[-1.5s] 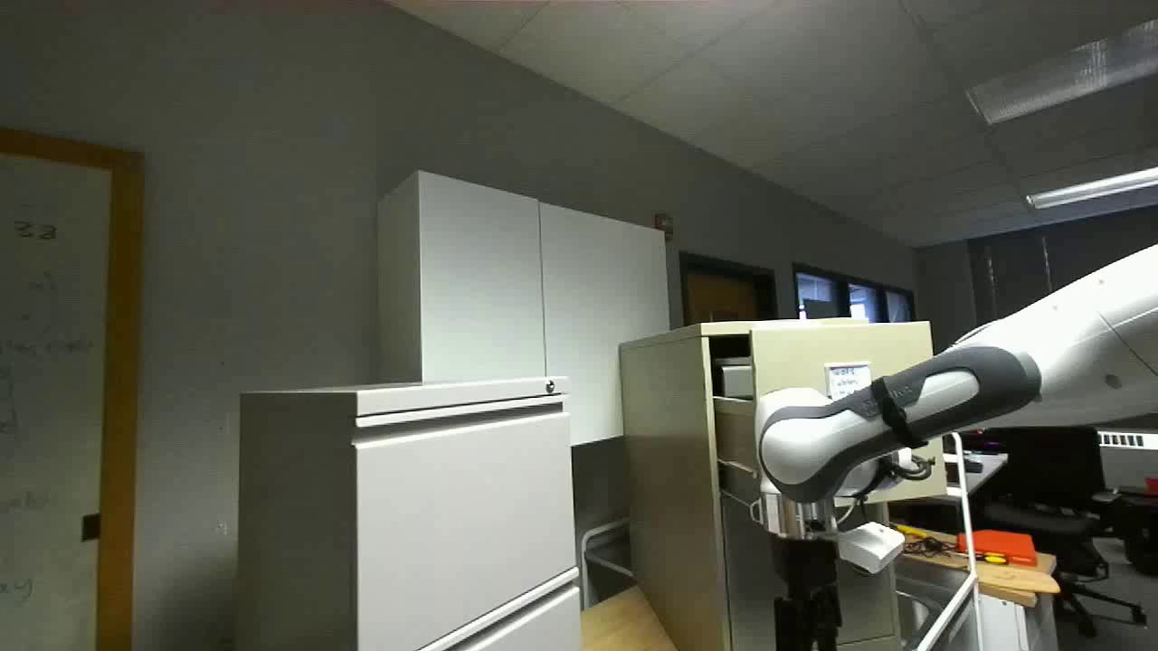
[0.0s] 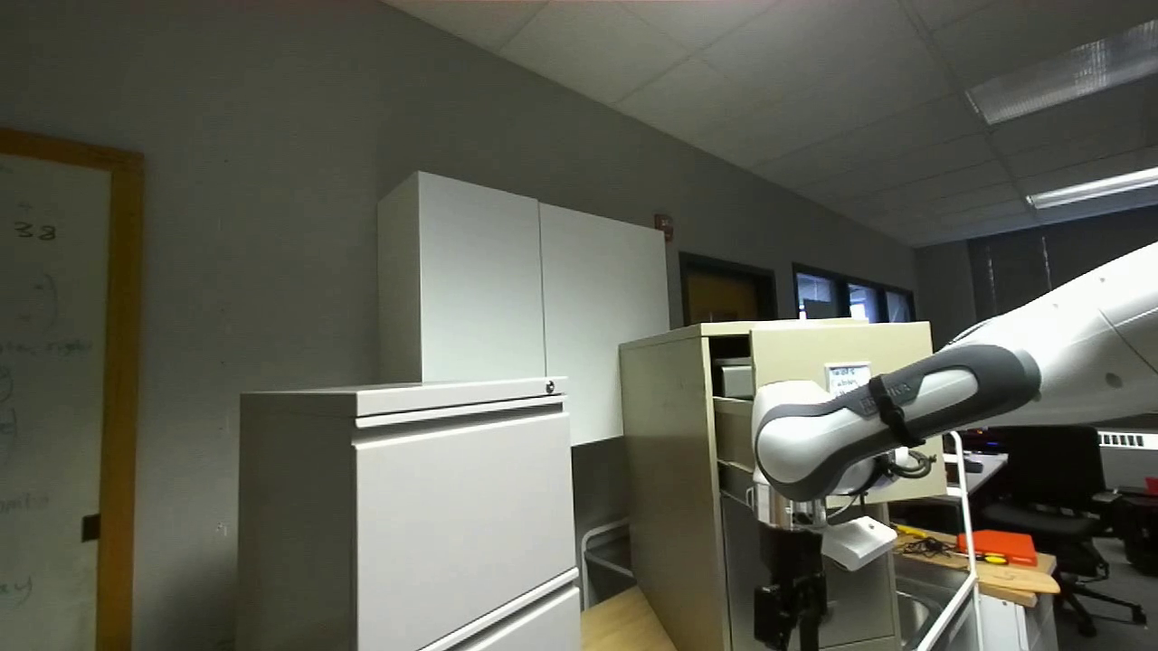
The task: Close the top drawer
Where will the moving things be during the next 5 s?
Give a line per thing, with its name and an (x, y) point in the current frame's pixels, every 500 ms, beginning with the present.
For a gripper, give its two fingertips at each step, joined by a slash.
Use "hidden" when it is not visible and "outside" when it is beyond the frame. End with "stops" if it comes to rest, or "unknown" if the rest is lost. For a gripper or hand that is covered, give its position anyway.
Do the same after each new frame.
beige filing cabinet drawer: (832, 416) (832, 416) (832, 416) (832, 416) (832, 416) (832, 416) (829, 416) (821, 415) (810, 413) (799, 411) (792, 409)
gripper: outside (768, 604)/(756, 614) (752, 529)/(752, 529) (791, 484)/(790, 484) (808, 444)/(808, 445) (794, 418)/(794, 418) (778, 416)/(777, 416) (768, 414)/(768, 414) (754, 412)/(754, 412) (741, 410)/(740, 410) (731, 409)/(731, 409)

